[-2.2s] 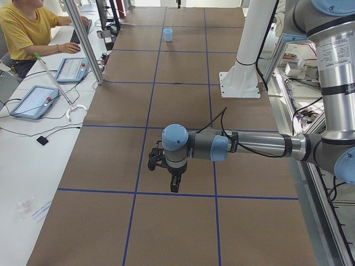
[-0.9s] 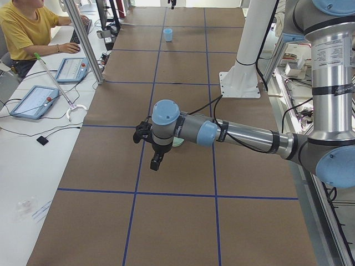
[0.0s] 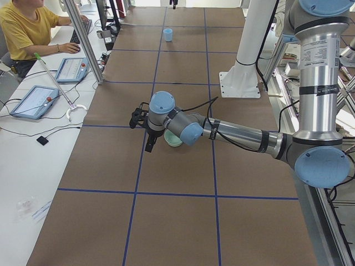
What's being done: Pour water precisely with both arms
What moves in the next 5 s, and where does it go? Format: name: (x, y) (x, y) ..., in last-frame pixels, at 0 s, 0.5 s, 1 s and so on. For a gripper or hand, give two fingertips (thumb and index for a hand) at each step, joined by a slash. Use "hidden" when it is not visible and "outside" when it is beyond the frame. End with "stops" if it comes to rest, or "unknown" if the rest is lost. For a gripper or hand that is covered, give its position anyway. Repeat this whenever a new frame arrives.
light green bowl: (174, 139) (174, 139) (174, 139) (175, 136) (175, 131) (171, 110) (171, 90) (173, 85) (175, 81) stops
hand on the right: (84, 22)/(88, 21) (84, 22)/(88, 22) (84, 23)/(89, 23) (80, 25)/(84, 24) (73, 27)/(76, 26) (70, 29)/(73, 30) stops
robot's left gripper: (149, 150)/(155, 134) (164, 143)/(167, 129) (171, 147)/(174, 134) (172, 149)/(175, 139) (173, 137)/(174, 137) (171, 119)/(171, 119) (169, 96)/(169, 96) (170, 85)/(170, 85) (173, 86)/(173, 85) (170, 85)/(172, 79) (165, 85)/(170, 76)

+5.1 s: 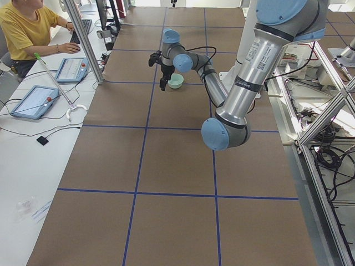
hand on the left: (75, 44)/(80, 47) (75, 44)/(80, 47) (75, 44)/(80, 47) (75, 44)/(80, 47) (75, 44)/(80, 47) (72, 42)/(76, 43) (61, 46)/(65, 47) (46, 56)/(50, 58) (32, 65)/(35, 68) stops
hand on the right: (70, 29)/(73, 30) (74, 28)/(79, 29) (79, 28)/(84, 28) (80, 27)/(87, 27) (80, 27)/(86, 27) (76, 28)/(81, 28) (61, 25)/(65, 24) (41, 20)/(44, 16) (22, 16)/(22, 8) (17, 17)/(17, 9) (18, 19)/(17, 12)
robot's left gripper: (163, 91)/(169, 81) (146, 122)/(156, 111) (146, 162)/(154, 146) (151, 179)/(157, 161) (153, 181)/(159, 162) stops
robot's right gripper: (174, 10)/(173, 6) (175, 20)/(176, 15) (175, 32)/(178, 26) (174, 36)/(179, 29) (171, 39)/(177, 34) (169, 41)/(175, 36) (169, 41)/(175, 35) (168, 39)/(174, 34) (166, 39)/(172, 33) (164, 40)/(171, 34) (164, 38)/(169, 34)

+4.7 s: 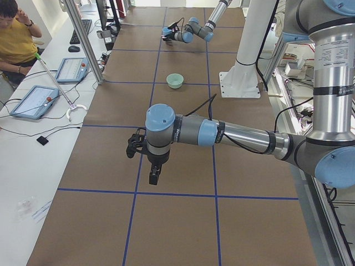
light blue cup: (166, 33) (165, 32) (163, 32) (162, 34) (161, 36) (164, 41) (169, 48) (175, 55) (176, 58) (178, 62) (179, 62)
hand on the right: (16, 18)/(16, 11) (19, 20)/(18, 14) (21, 22)/(20, 16) (22, 23)/(20, 17) (23, 24)/(21, 18) outside outside outside outside outside outside
robot's left gripper: (155, 183)/(160, 163) (155, 182)/(160, 163) (156, 184)/(161, 165) (163, 191)/(166, 170) (162, 191)/(167, 171) (164, 192)/(169, 172) (166, 194)/(171, 174) (169, 197)/(173, 176) (172, 200)/(176, 179) (176, 203)/(178, 182) (177, 205)/(179, 183)
robot's right gripper: (164, 39)/(170, 34) (163, 37)/(168, 33) (160, 34)/(165, 30) (156, 36)/(160, 31) (157, 41)/(158, 36) (165, 49)/(163, 44) (176, 57)/(170, 53) (179, 63)/(172, 60) (180, 69)/(172, 66) (183, 71)/(175, 67) (185, 70)/(177, 66)

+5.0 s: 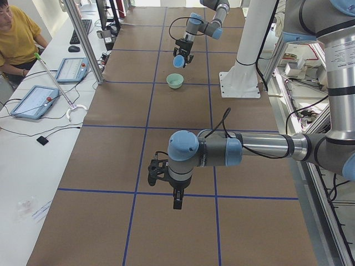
light blue cup: (179, 62) (179, 62) (179, 63) (179, 64) (178, 65) (178, 65) (177, 65) (177, 64) (175, 63) (171, 59) (167, 56)
hand on the left: (29, 70)/(31, 74) (29, 57)/(29, 58) (29, 43)/(27, 42) (28, 38)/(26, 36) (27, 39)/(26, 37) (24, 41)/(25, 38) (23, 42)/(25, 40) (25, 43)/(27, 40) (26, 43)/(29, 40) (28, 43)/(32, 41) (30, 44)/(34, 43)
hand on the right: outside outside (30, 47)/(26, 49) (29, 47)/(25, 49) (27, 47)/(23, 50) (27, 45)/(23, 47) (28, 43)/(24, 45) (29, 43)/(25, 46) (30, 44)/(25, 47) (30, 43)/(26, 43) (30, 40)/(26, 39)
robot's right gripper: (185, 70)/(177, 66) (186, 71)/(178, 67) (185, 72)/(178, 68) (185, 72)/(178, 68) (184, 73)/(177, 69) (184, 73)/(177, 69) (184, 73)/(176, 68) (183, 72)/(176, 68) (181, 72)/(174, 67) (176, 69)/(169, 64) (168, 64)/(164, 59)

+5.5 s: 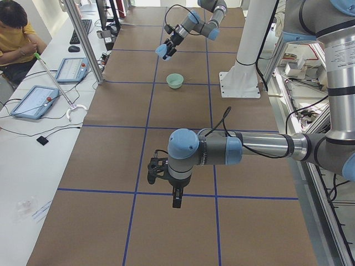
light blue cup: (163, 52) (161, 42) (162, 37) (165, 35) stops
hand on the left: (32, 45)/(37, 45) (34, 44)/(40, 44) (35, 44)/(40, 44) (35, 44)/(40, 44) (34, 44)/(40, 44) (31, 40)/(30, 36) (31, 40)/(28, 35) stops
robot's right gripper: (159, 55)/(159, 50) (158, 48)/(160, 43) (162, 43)/(164, 38) (164, 39)/(167, 35) (165, 39)/(168, 34) (165, 39)/(169, 33) (164, 39)/(169, 33) (163, 37)/(168, 31) (162, 31)/(167, 26) (160, 30)/(164, 24) (158, 25)/(161, 18)

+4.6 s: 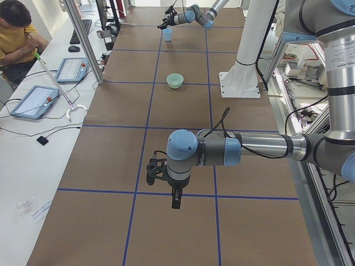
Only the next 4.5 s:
hand on the left: (30, 39)/(27, 34) (30, 39)/(27, 34) (30, 39)/(27, 34) (31, 40)/(30, 37) (33, 42)/(37, 41) stops
robot's right gripper: (159, 30)/(164, 23) (157, 23)/(160, 16) (160, 10)/(159, 3) (167, 3)/outside (176, 2)/outside (183, 4)/outside stops

